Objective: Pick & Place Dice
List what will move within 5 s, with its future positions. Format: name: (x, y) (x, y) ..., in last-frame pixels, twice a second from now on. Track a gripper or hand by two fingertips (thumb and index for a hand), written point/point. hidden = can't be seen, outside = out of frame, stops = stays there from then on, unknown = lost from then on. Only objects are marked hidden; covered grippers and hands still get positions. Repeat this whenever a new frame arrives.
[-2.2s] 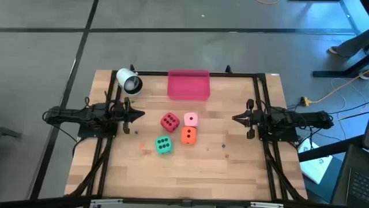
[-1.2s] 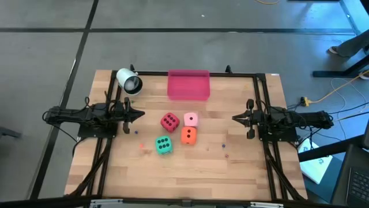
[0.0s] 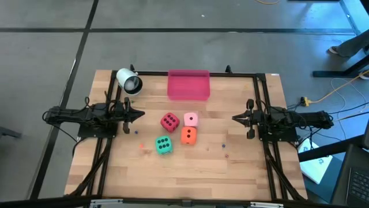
robot's right gripper: (232, 119)/(232, 117) (232, 119)/(232, 117) (232, 119)/(232, 117) (232, 119)/(232, 117) (232, 119)/(232, 117) (237, 113)/(237, 112) (240, 107)/(240, 106) (234, 107)/(234, 106) (207, 100)/(208, 99) (203, 95)/(203, 94) (214, 86)/(214, 85)

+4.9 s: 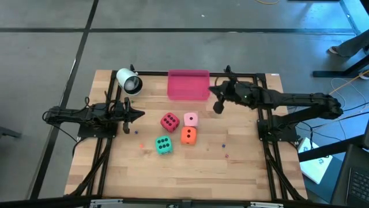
robot's right gripper: (210, 88)/(210, 87) (227, 84)/(228, 84) (235, 88)/(237, 86) (240, 86)/(249, 83) (241, 87)/(249, 84) (239, 88)/(245, 87) (241, 87)/(248, 87) (241, 85)/(248, 87) (236, 76)/(242, 79) (237, 58)/(245, 57) (239, 40)/(247, 37)

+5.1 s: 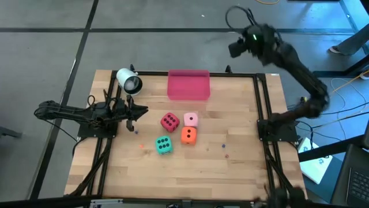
hand on the right: outside outside (256, 198)/(269, 191) (251, 201)/(265, 193) (251, 202)/(265, 195) (251, 205)/(265, 198) (250, 205)/(263, 197) (248, 203)/(261, 196) (250, 202)/(262, 194) (249, 203)/(261, 195) (247, 204)/(259, 196)
robot's right gripper: (241, 38)/(249, 35) (248, 57)/(254, 55) (249, 76)/(255, 74) (239, 76)/(244, 74) (242, 85)/(248, 84) (242, 87)/(248, 86) (243, 91)/(248, 91) (241, 88)/(246, 88) (244, 85)/(249, 85) (245, 87)/(250, 86) (243, 88)/(247, 88)

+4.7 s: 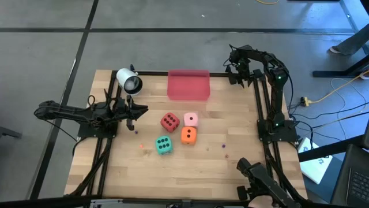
robot's right gripper: (245, 88)/(249, 87) (241, 91)/(245, 91) (247, 92)/(251, 91) (249, 85)/(254, 84) (253, 87)/(253, 87) (248, 88)/(248, 88) (241, 90)/(241, 90) (238, 80)/(239, 80) (229, 80)/(236, 77) (231, 89)/(238, 87) (233, 91)/(239, 89)

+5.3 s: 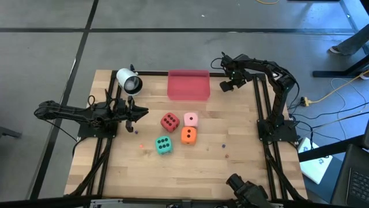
tiny pale die: (244, 86) (244, 86) (244, 86) hidden hidden hidden hidden hidden (185, 105) (184, 109) (182, 109)
robot's left gripper: (150, 108)/(150, 110) (150, 108)/(150, 110) (150, 109)/(150, 110) (150, 109)/(150, 110) (150, 109)/(150, 110) (149, 108)/(149, 110) (148, 103)/(148, 105) (157, 100)/(158, 102) (173, 98)/(173, 99) (177, 102)/(176, 103) (179, 102)/(177, 105)
robot's right gripper: (232, 91)/(238, 88) (234, 93)/(239, 91) (232, 92)/(238, 90) (233, 92)/(237, 90) (234, 91)/(236, 90) (229, 90)/(231, 89) (216, 81)/(217, 81) (191, 96)/(192, 94) (187, 107)/(187, 105) (184, 108)/(184, 105) (182, 109)/(182, 107)

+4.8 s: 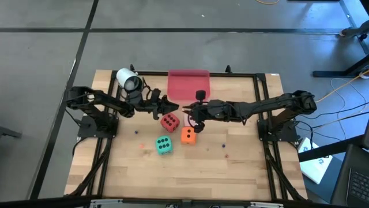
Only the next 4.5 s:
tiny pale die: (182, 109) (183, 109) (183, 109) (183, 110) (184, 111) (184, 109) (180, 96) (178, 85) (183, 80) hidden
robot's left gripper: (178, 102)/(177, 103) (183, 103)/(182, 105) (184, 104)/(183, 107) (184, 105)/(183, 106) (184, 104)/(184, 105) (183, 103)/(183, 103) (178, 90)/(178, 90) (174, 77)/(174, 78) (179, 72)/(179, 72) (181, 75)/(181, 75)
robot's right gripper: (183, 110)/(183, 108) (182, 109)/(182, 107) (182, 108)/(182, 106) (182, 110)/(182, 108) (182, 115)/(182, 109) (185, 113)/(188, 101) (205, 105)/(210, 94) (204, 111)/(209, 101) (206, 111)/(212, 103) (206, 112)/(212, 103)

